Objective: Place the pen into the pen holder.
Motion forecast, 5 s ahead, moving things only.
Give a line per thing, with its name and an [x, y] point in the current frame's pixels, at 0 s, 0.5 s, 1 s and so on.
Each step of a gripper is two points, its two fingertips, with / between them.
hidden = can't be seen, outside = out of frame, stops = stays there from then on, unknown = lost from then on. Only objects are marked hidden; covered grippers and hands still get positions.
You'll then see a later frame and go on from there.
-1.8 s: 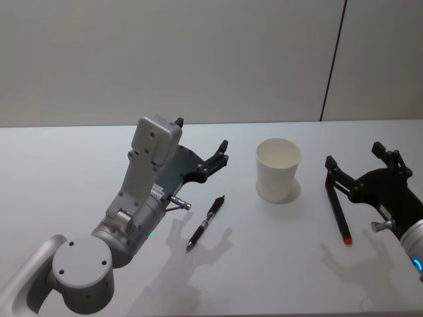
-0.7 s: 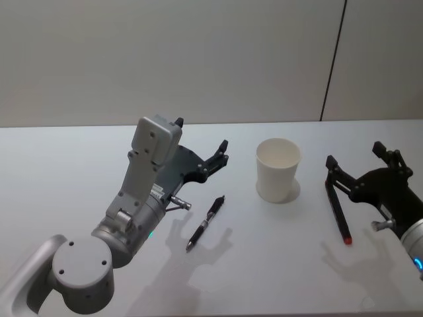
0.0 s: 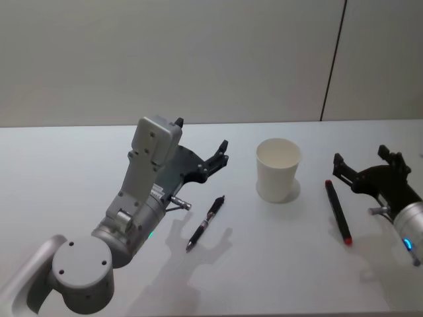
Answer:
black marker with red ends: [338, 212] [338, 212] [338, 212] [338, 212] [338, 212] [338, 212] [338, 212] [339, 212] [341, 206] [345, 186] [346, 158]
robot's right gripper: [336, 159]/[379, 150] [329, 169]/[369, 164] [325, 180]/[364, 176] [323, 189]/[362, 187] [323, 196]/[362, 195] [319, 201]/[357, 199] [320, 204]/[350, 201] [332, 207]/[344, 206] [338, 204]/[345, 204] [341, 184]/[348, 183] [344, 156]/[351, 155]

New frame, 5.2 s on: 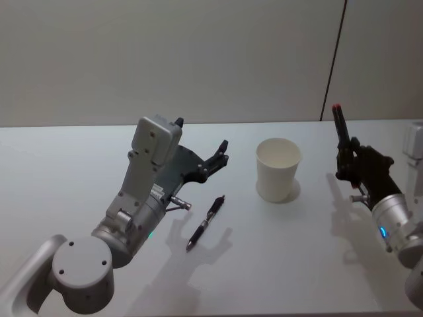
black marker with red ends: [346, 146] [333, 118] [314, 110] [294, 108] [279, 117] [270, 147] [268, 157] stops
robot's right gripper: [343, 144]/[350, 143] [331, 115]/[338, 113] [311, 104]/[318, 102] [290, 107]/[297, 104] [276, 110]/[282, 107] [267, 111]/[280, 105] [257, 114]/[287, 102] [255, 114]/[290, 100] [255, 105]/[290, 91] [261, 99]/[298, 86] [284, 101]/[322, 92]

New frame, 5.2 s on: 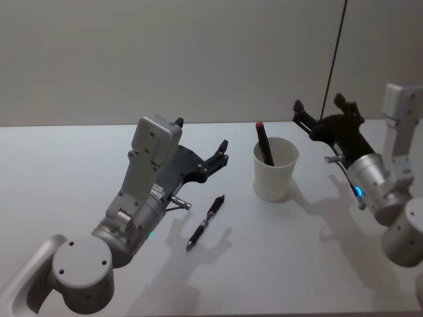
robot's left gripper: [179, 123]/[222, 144] [179, 123]/[222, 144] [179, 123]/[222, 144] [180, 122]/[222, 144] [178, 127]/[220, 147] [178, 142]/[217, 159] [182, 169]/[218, 183] [182, 191]/[216, 205] [180, 206]/[213, 221] [180, 214]/[211, 228] [187, 224]/[202, 232]
robot's right gripper: [297, 105]/[336, 98] [326, 119]/[366, 116] [345, 133]/[386, 131] [351, 139]/[392, 138] [353, 141]/[394, 139] stops

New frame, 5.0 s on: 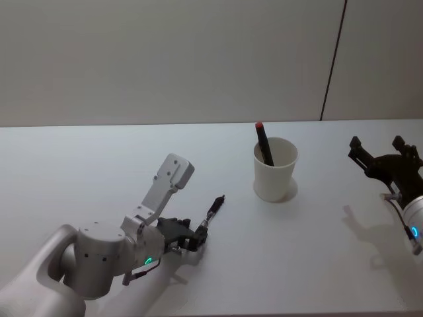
black and silver ballpoint pen: [206, 223] [202, 222] [201, 215] [199, 185] [203, 153] [222, 127] [250, 113] [272, 112] [279, 112] stops
robot's left gripper: [187, 224]/[202, 232] [191, 230]/[196, 232] [190, 223]/[195, 225] [186, 195]/[192, 197] [187, 167]/[193, 169] [202, 141]/[208, 145] [234, 130]/[239, 135] [252, 128]/[257, 133] [257, 128]/[262, 134] stops
robot's right gripper: [353, 142]/[395, 140] [353, 142]/[395, 140] [353, 142]/[395, 140] [353, 142]/[395, 140] [353, 142]/[395, 140] [353, 142]/[395, 140] [353, 142]/[395, 140] [351, 142]/[392, 140] [338, 148]/[377, 142] [316, 152]/[352, 143] [297, 147]/[331, 139]

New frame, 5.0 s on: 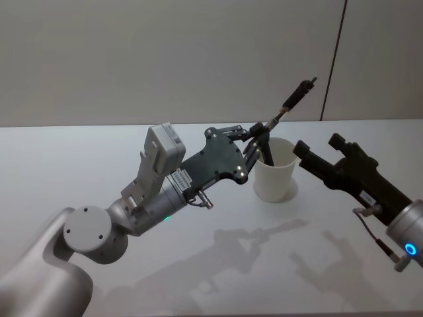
black and silver ballpoint pen: [282, 112] [282, 112] [282, 112] [282, 112] [282, 112] [287, 113] [291, 117] [297, 120] [312, 118] [321, 118] [311, 126]
robot's left gripper: [259, 128]/[264, 134] [259, 128]/[264, 134] [259, 128]/[264, 134] [259, 128]/[264, 134] [259, 128]/[264, 134] [259, 127]/[265, 134] [254, 118]/[274, 142] [248, 112]/[279, 149] stops
robot's right gripper: [297, 147]/[331, 139] [288, 133]/[323, 126] [283, 116]/[318, 112] [279, 100]/[309, 99] [287, 93]/[302, 93] [297, 90]/[303, 90] [298, 88]/[304, 88] [303, 84]/[309, 84] [325, 79]/[332, 80] [331, 84]/[338, 84] [320, 87]/[327, 87]

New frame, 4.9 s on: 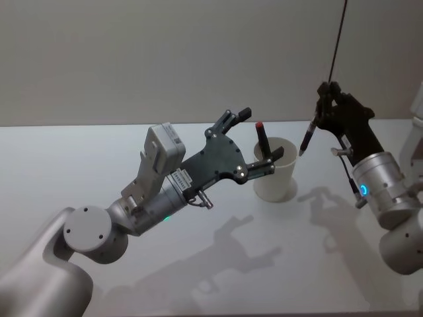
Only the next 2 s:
black and silver ballpoint pen: [315, 120] [293, 152] [284, 158] [278, 159] [273, 159]
robot's right gripper: [322, 87]/[329, 87] [311, 87]/[320, 86] [295, 86]/[322, 85] [289, 88]/[327, 86] [289, 88]/[327, 86]

